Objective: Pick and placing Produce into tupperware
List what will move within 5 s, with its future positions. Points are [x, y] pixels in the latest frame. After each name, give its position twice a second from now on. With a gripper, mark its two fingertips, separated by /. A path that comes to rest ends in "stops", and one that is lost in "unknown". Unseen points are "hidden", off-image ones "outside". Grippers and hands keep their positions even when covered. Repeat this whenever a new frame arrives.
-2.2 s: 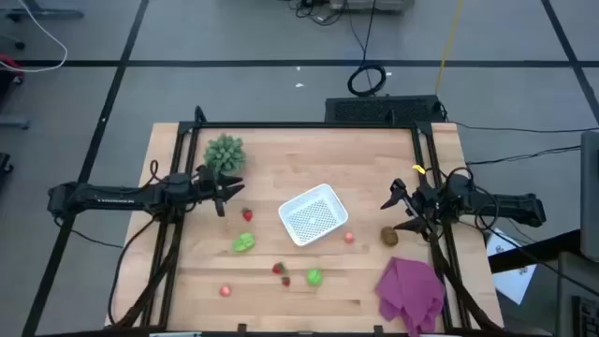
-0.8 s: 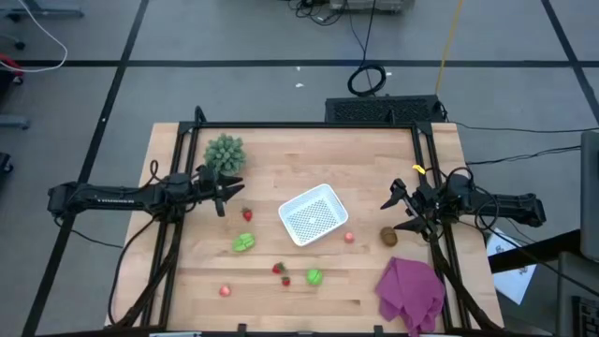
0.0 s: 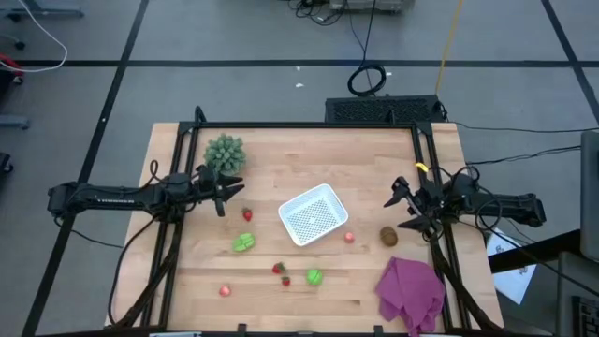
robot's left gripper: [244, 181]/[246, 187] [244, 179]/[245, 184] [233, 175]/[233, 183] [207, 164]/[206, 173] [208, 171]/[211, 177] [213, 173]/[216, 180] stops
robot's right gripper: [396, 226]/[383, 208] [389, 206]/[381, 188] [379, 182]/[378, 160] [379, 158]/[386, 140] [394, 189]/[407, 180] [388, 221]/[401, 211] [386, 235]/[399, 226] [385, 235]/[399, 226] [385, 235]/[399, 227] [382, 241]/[395, 234] [383, 241]/[396, 233]

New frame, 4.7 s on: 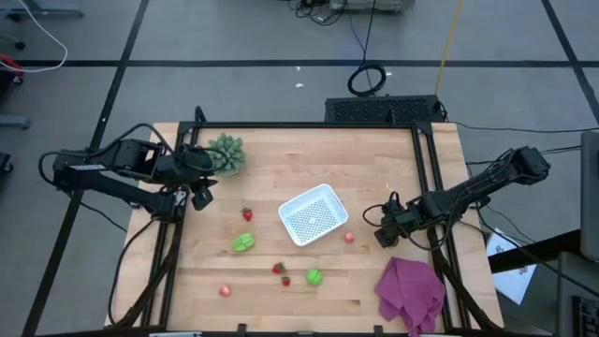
brown kiwi: [388, 236] hidden hidden hidden [368, 235] [354, 227] [337, 215] [320, 208] [315, 211] [315, 211] hidden
robot's right gripper: [382, 241]/[396, 234] [382, 241]/[396, 234] [384, 240]/[394, 234] [382, 241]/[392, 235] [365, 244]/[374, 238] [341, 238]/[345, 232] [330, 222]/[331, 213] [313, 217]/[316, 204] [315, 220]/[319, 207] stops

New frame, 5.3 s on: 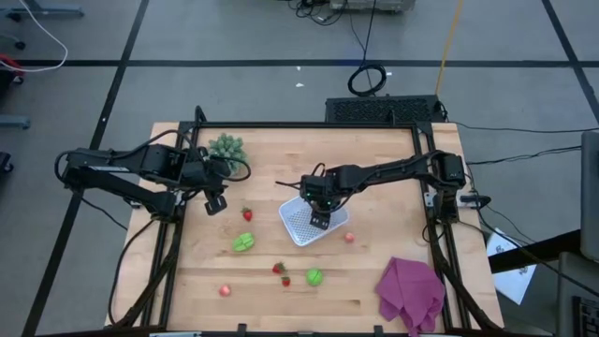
robot's right gripper: [318, 216]/[322, 204] [319, 219]/[324, 207] [317, 223]/[322, 211] [315, 224]/[320, 212] [312, 226]/[316, 214] [308, 231]/[311, 218] [305, 225]/[309, 212] stops

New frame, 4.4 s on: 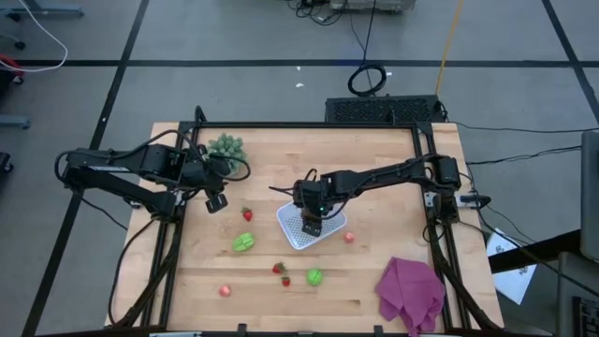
robot's right gripper: [306, 224]/[310, 211] [308, 224]/[313, 212] [310, 225]/[315, 211] [310, 225]/[315, 209] [316, 230]/[320, 213] [343, 247]/[351, 230] [352, 244]/[361, 229] [346, 243]/[354, 229] stops

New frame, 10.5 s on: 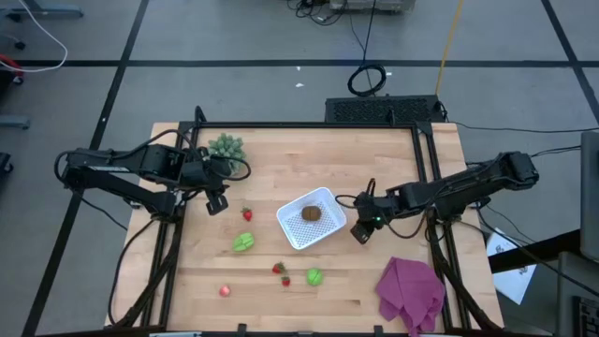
small pink fruit: hidden [334, 225] [322, 216] hidden hidden hidden hidden hidden hidden hidden hidden
robot's left gripper: [226, 179]/[229, 187] [227, 179]/[230, 187] [230, 178]/[233, 186] [229, 179]/[232, 186] [229, 179]/[232, 187] [230, 179]/[232, 187] [230, 179]/[232, 186] [230, 179]/[232, 187] [229, 181]/[232, 189] [237, 206]/[240, 213] [235, 213]/[240, 220]
robot's right gripper: [354, 231]/[358, 227] [333, 229]/[335, 225] [320, 221]/[322, 216] [319, 215]/[321, 209] [323, 214]/[325, 208] [326, 216]/[328, 210] [325, 220]/[327, 213] [324, 220]/[327, 212] [310, 230]/[312, 220] [302, 258]/[301, 247] [296, 219]/[295, 206]

